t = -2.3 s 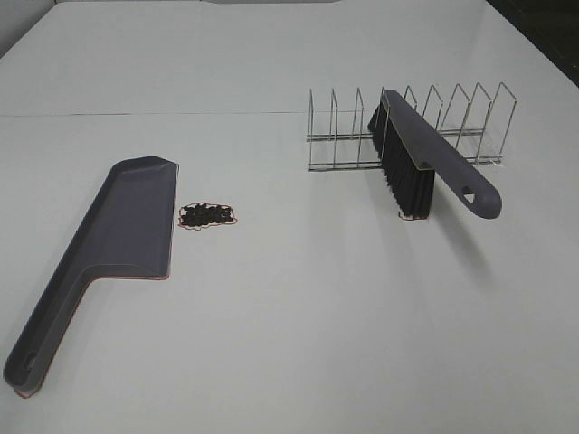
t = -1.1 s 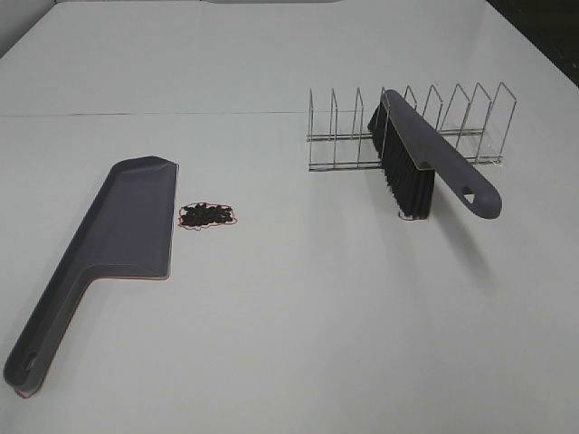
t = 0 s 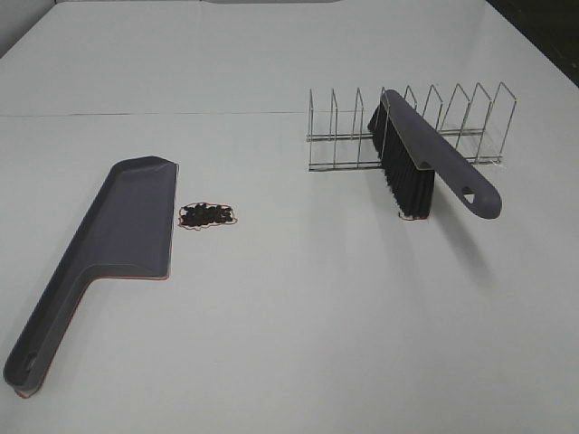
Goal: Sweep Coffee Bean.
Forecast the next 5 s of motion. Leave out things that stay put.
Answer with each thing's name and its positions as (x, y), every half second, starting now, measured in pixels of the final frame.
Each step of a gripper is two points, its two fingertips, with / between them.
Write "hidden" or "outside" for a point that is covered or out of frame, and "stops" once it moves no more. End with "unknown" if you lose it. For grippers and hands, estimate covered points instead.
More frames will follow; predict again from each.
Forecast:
left gripper: outside outside outside outside outside outside outside outside (0, 264)/(25, 250) (4, 275)/(51, 263) (10, 290)/(86, 279)

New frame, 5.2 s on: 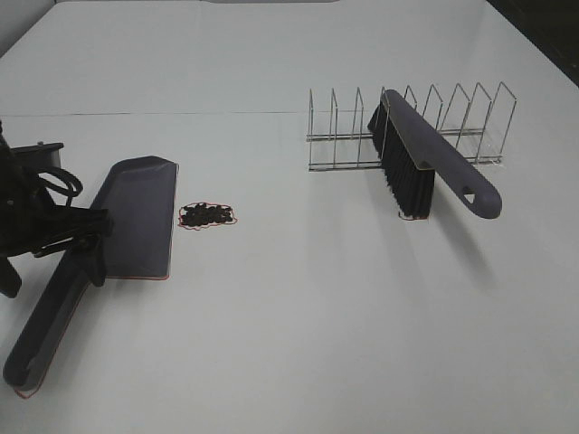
gray dustpan: (109, 250) (109, 250) (109, 250) (108, 250) (106, 248) (101, 249) (86, 213) (78, 214) stops
left gripper: (13, 297)/(100, 286) (18, 297)/(104, 290) (24, 298)/(108, 294) (25, 310)/(103, 308) (46, 306)/(81, 308) (39, 306)/(74, 310) (17, 273)/(54, 277) (8, 273)/(46, 278) stops

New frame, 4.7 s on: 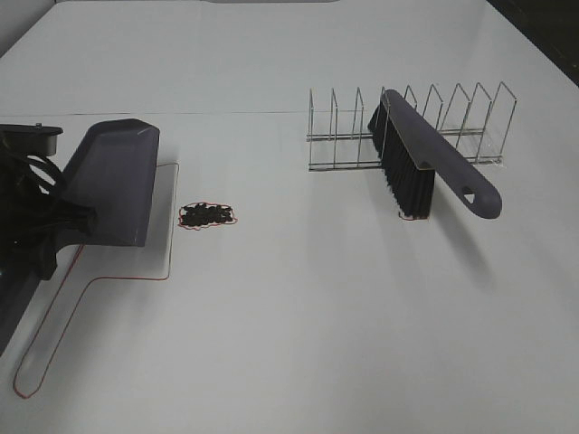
gray brush with black bristles: (423, 159) (423, 159) (423, 159) (423, 159) (423, 159) (423, 159) (423, 159) (423, 159) (424, 159) (424, 145) (431, 124)
right gripper: outside outside outside (463, 45)/(545, 52) (427, 85)/(500, 95) (411, 115)/(480, 105) (394, 130)/(460, 119) (389, 144)/(452, 137) (395, 156)/(443, 148) (399, 146)/(436, 139) (400, 123)/(434, 117)

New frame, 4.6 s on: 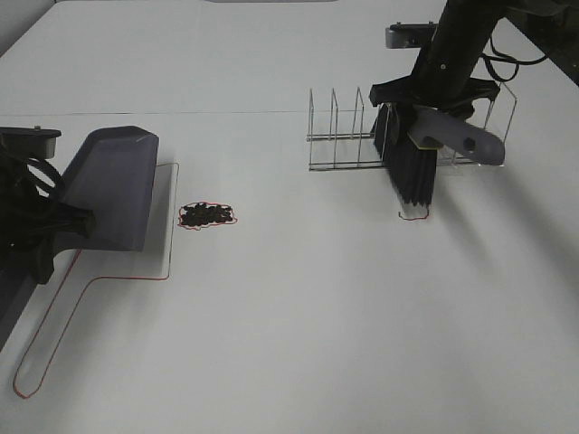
gray dustpan: (79, 221) (79, 221) (75, 222) (71, 224) (67, 226) (57, 207) (55, 177) (71, 156) (73, 176) (73, 189) (73, 191)
gray brush with black bristles: (424, 141) (433, 120) (467, 81) (493, 60) (524, 45) (546, 107) (555, 161) (515, 170) (427, 173) (398, 179) (391, 185)
left gripper: (5, 278)/(43, 283) (5, 278)/(43, 283) (0, 280)/(37, 286) (0, 281)/(30, 287) (0, 281)/(22, 289) (0, 251)/(9, 263) (0, 212)/(0, 230) (0, 187)/(0, 209) (0, 200)/(0, 223) (0, 214)/(0, 237) (0, 217)/(0, 240)
right gripper: (399, 143)/(434, 136) (401, 118)/(434, 112) (430, 67)/(464, 59) (457, 42)/(494, 33) (491, 21)/(529, 13) (523, 82)/(561, 75) (533, 140)/(571, 133) (477, 154)/(512, 145) (371, 156)/(401, 146) (343, 166)/(372, 155) (338, 174)/(367, 163)

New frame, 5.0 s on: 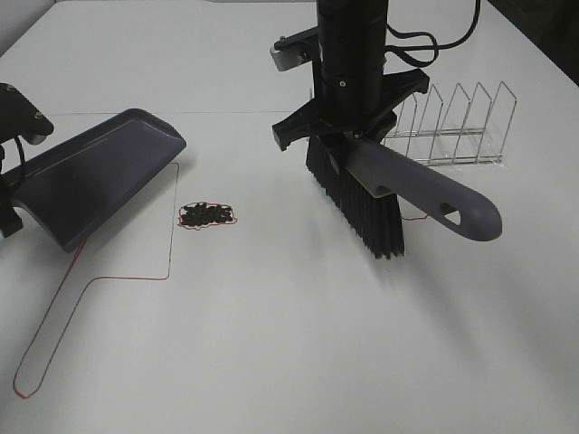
gray dustpan: (73, 191) (84, 210) (91, 227) (92, 235) (85, 247) (80, 251) (79, 251) (77, 244) (71, 210) (56, 187) (56, 178)
gray brush with black bristles: (391, 185) (375, 190) (345, 201) (298, 219) (238, 243) (174, 256) (158, 231) (172, 192) (252, 138) (295, 105) (354, 115)
pile of coffee beans: (206, 214) (206, 214) (206, 214) (206, 214) (177, 221) hidden hidden (88, 247) (88, 210) (78, 187) (78, 178)
left gripper: (0, 217)/(0, 240) (0, 231)/(0, 255) (0, 246)/(4, 269) (0, 254)/(6, 275) (0, 269)/(10, 289) (0, 281)/(12, 300) (0, 284)/(14, 302) (0, 281)/(17, 298) (0, 261)/(18, 273) (0, 253)/(21, 260) (0, 248)/(24, 252)
right gripper: (338, 174)/(367, 163) (326, 178)/(354, 168) (300, 188)/(325, 177) (247, 203)/(272, 191) (189, 214)/(217, 204) (132, 220)/(172, 216) (119, 196)/(160, 193) (131, 161)/(171, 157) (205, 112)/(240, 102) (247, 82)/(280, 71) (302, 93)/(337, 81)

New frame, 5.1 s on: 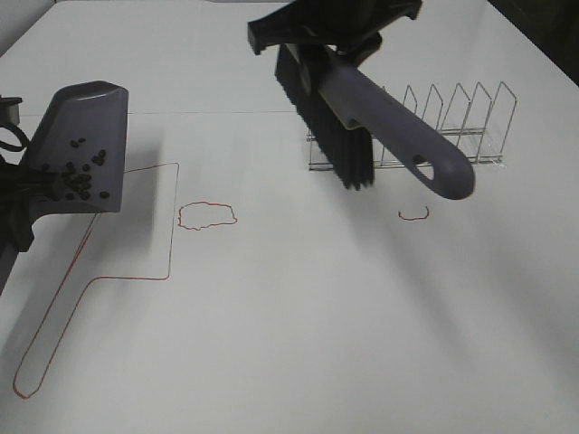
gray dustpan: (56, 177) (62, 177) (63, 177) (63, 180) (63, 182) (63, 183) stops
gray brush with black bristles: (362, 117) (490, 156) (494, 172) (480, 179) (467, 179) (455, 166) (447, 146) (447, 139) (448, 133) (443, 141) (438, 150)
pile of coffee beans: (79, 176) (88, 174) (89, 175) (89, 177) (89, 179) (89, 180) (88, 184) stops
left gripper: (0, 247)/(24, 251) (0, 247)/(35, 250) (0, 247)/(36, 250) (0, 249)/(35, 253) (0, 250)/(34, 255) (0, 251)/(34, 256) stops
right gripper: (309, 95)/(345, 83) (439, 138)/(474, 129) (450, 154)/(482, 145) (441, 158)/(473, 150) (432, 157)/(464, 150) (424, 146)/(456, 140) (420, 130)/(451, 124) (421, 124)/(452, 117) (421, 117)/(452, 110) (418, 124)/(448, 118) (414, 131)/(445, 127)

